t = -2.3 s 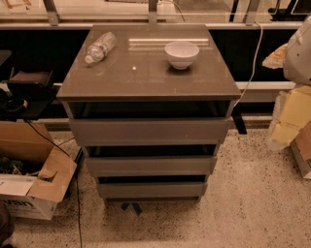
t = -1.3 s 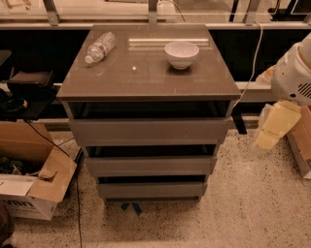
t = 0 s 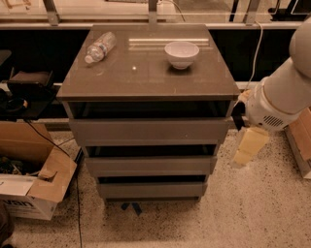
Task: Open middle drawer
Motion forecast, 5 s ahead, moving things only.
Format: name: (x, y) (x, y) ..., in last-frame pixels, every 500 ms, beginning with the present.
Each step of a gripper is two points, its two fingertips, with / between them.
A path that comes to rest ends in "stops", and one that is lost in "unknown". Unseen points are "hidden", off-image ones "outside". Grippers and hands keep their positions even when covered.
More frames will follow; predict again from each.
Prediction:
robot gripper: (236, 166)/(239, 98) (227, 168)/(231, 103) (223, 170)/(227, 106) (221, 176)/(223, 111) (214, 185)/(214, 121) (207, 190)/(210, 130) (201, 192)/(208, 136) (198, 192)/(207, 140) (194, 193)/(204, 142) (191, 193)/(201, 145) (188, 193)/(199, 147)

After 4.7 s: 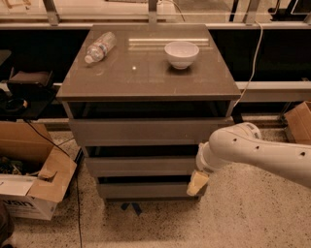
robot gripper: (190, 194)/(200, 146) (187, 192)/(198, 147) (183, 191)/(196, 149) (180, 189)/(194, 150) (176, 186)/(192, 150) (174, 183)/(190, 150) (173, 183)/(190, 150) (172, 182)/(191, 150) (172, 179)/(191, 150) (176, 170)/(189, 152) (179, 167)/(188, 154)

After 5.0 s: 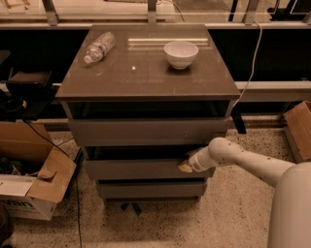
grey drawer: (151, 164) (151, 164) (151, 163) (151, 163) (151, 163) (151, 165) (151, 166) (151, 168) (151, 169) stops
robot gripper: (179, 167)/(188, 154) (179, 167)/(188, 154) (178, 167)/(188, 154) (176, 171)/(187, 154) (172, 183)/(189, 155) (173, 186)/(188, 158) (176, 177)/(188, 160) (176, 182)/(187, 163) (174, 190)/(188, 164) (173, 197)/(189, 167) (173, 200)/(189, 169)

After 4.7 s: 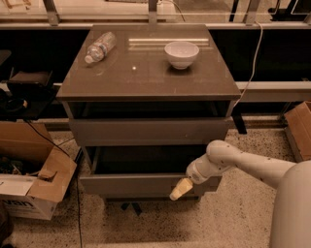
robot gripper: (173, 198)/(189, 168) (174, 200)/(189, 170) (174, 201)/(190, 170) (174, 202)/(190, 171) (174, 203)/(190, 172) (175, 204)/(190, 173) (176, 206)/(191, 174) (176, 206)/(191, 174) (176, 207)/(191, 175) (177, 207)/(190, 177) (178, 207)/(189, 180)

